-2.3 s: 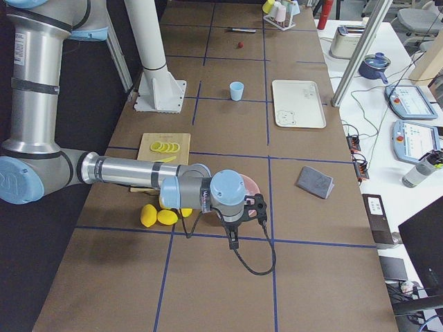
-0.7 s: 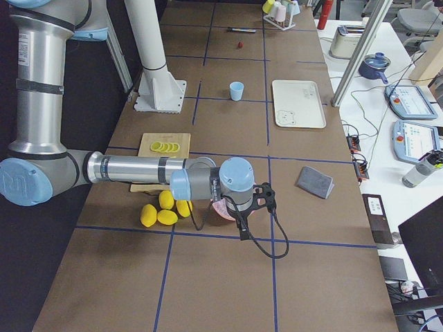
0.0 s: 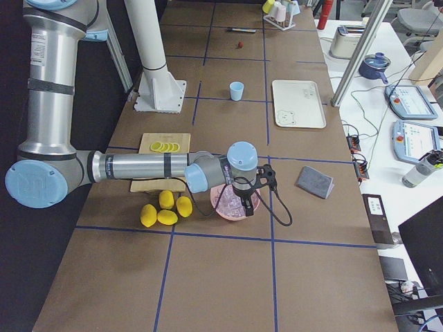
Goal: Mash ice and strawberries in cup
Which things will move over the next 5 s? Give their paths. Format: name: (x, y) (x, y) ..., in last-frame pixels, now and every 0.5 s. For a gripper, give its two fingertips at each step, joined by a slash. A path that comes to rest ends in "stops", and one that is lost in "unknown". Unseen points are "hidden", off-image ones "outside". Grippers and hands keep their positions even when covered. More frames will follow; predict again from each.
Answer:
clear ice cube: (241, 207) (241, 207) (241, 207) (241, 207) (241, 207) (241, 207) (241, 207) (241, 207) (241, 207) (241, 207) (242, 180)
robot's right gripper: (241, 192)/(247, 213) (241, 189)/(246, 203) (239, 189)/(243, 200) (236, 193)/(240, 203) (235, 195)/(240, 206) (234, 197)/(239, 207) (233, 197)/(237, 207) (233, 197)/(237, 207) (233, 199)/(236, 207) (236, 201)/(237, 206) (236, 189)/(237, 194)

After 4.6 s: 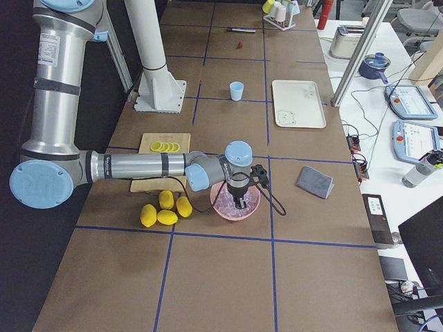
clear ice cube: (242, 207) (242, 169) (243, 130) (241, 96) (233, 81) (233, 82) (234, 83) hidden hidden hidden hidden
robot's right gripper: (236, 201)/(238, 206) (237, 178)/(239, 183) (248, 130)/(249, 134) (238, 93)/(239, 97) (233, 79)/(233, 81) (235, 76)/(235, 79) (234, 80)/(234, 82) (234, 81)/(233, 83) (234, 78)/(233, 85) (236, 73)/(235, 82) (239, 73)/(239, 85)

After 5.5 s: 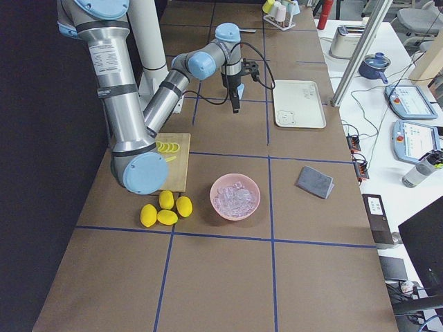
robot's right gripper: (232, 98)/(236, 112) (228, 140)/(235, 156) (227, 171)/(234, 188) (227, 183)/(232, 199) (230, 185)/(233, 198) (231, 188)/(234, 199) (230, 189)/(233, 199) (228, 189)/(231, 199) stops

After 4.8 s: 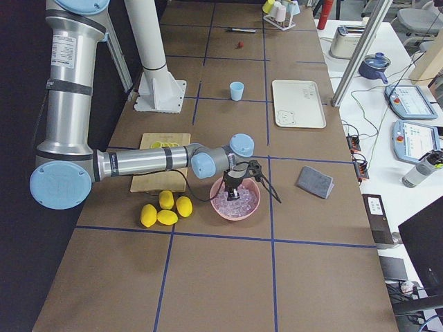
clear ice cube: (233, 199) (230, 190) (228, 181) (232, 146) (237, 110) (240, 82) (237, 81) (236, 83) hidden hidden hidden
robot's right gripper: (227, 190)/(229, 200) (227, 192)/(229, 197) (223, 177)/(225, 182) (239, 140)/(241, 145) (245, 94)/(246, 98) (238, 77)/(239, 81) (236, 77)/(237, 80) (235, 81)/(235, 83) (235, 81)/(235, 85) (236, 77)/(236, 86) (242, 75)/(242, 87)

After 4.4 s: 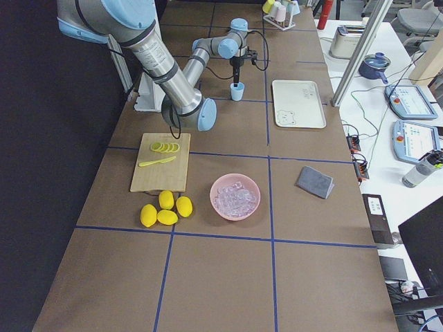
robot's right gripper: (235, 78)/(235, 86) (241, 73)/(241, 84) (242, 88)/(243, 101) (241, 118)/(244, 132) (239, 150)/(245, 167) (235, 172)/(242, 189) (235, 183)/(242, 201) (236, 185)/(242, 202) (239, 185)/(245, 200) stops

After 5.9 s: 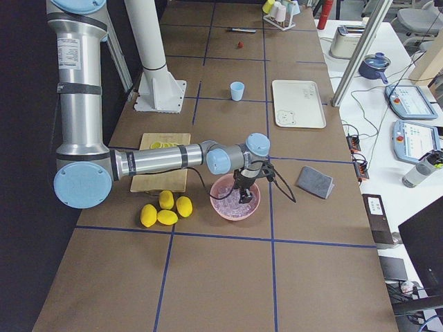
clear ice cube: (244, 200) (244, 200) (244, 200) (244, 200) (244, 200) (244, 200) (245, 179) (246, 146) (246, 116) (240, 99) (233, 83)
robot's right gripper: (236, 189)/(241, 202) (236, 190)/(240, 201) (237, 191)/(240, 200) (238, 191)/(242, 200) (239, 192)/(242, 201) (238, 194)/(240, 201) (235, 192)/(237, 196) (240, 164)/(242, 168) (241, 109)/(242, 113) (231, 86)/(231, 88) (232, 79)/(231, 82)

